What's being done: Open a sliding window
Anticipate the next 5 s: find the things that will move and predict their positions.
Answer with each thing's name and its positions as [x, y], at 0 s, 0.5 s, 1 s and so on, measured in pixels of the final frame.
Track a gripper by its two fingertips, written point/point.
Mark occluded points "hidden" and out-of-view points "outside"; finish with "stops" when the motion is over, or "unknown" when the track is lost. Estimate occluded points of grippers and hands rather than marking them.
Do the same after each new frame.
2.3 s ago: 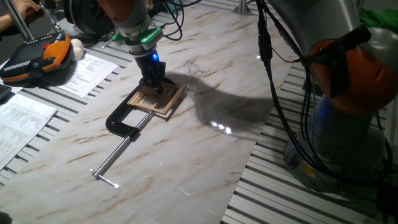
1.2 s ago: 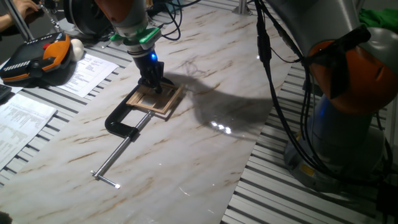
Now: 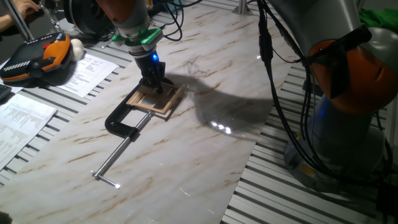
gripper: [159, 91]/[159, 91] [158, 90]/[158, 90] [159, 90]/[159, 90] [157, 90]/[157, 90] [157, 90]/[157, 90] [155, 90]/[155, 90] [158, 88]/[158, 88] [164, 89]/[164, 89] [166, 90]/[166, 90] stops

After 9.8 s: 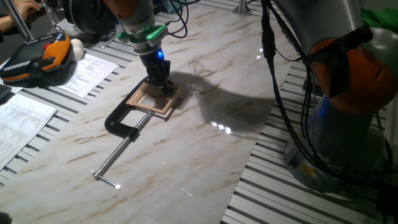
gripper: [164, 90]/[164, 90] [165, 85]/[165, 85] [164, 79]/[164, 79] [161, 74]/[161, 74] [160, 66]/[160, 66] [160, 64]/[160, 64] stops

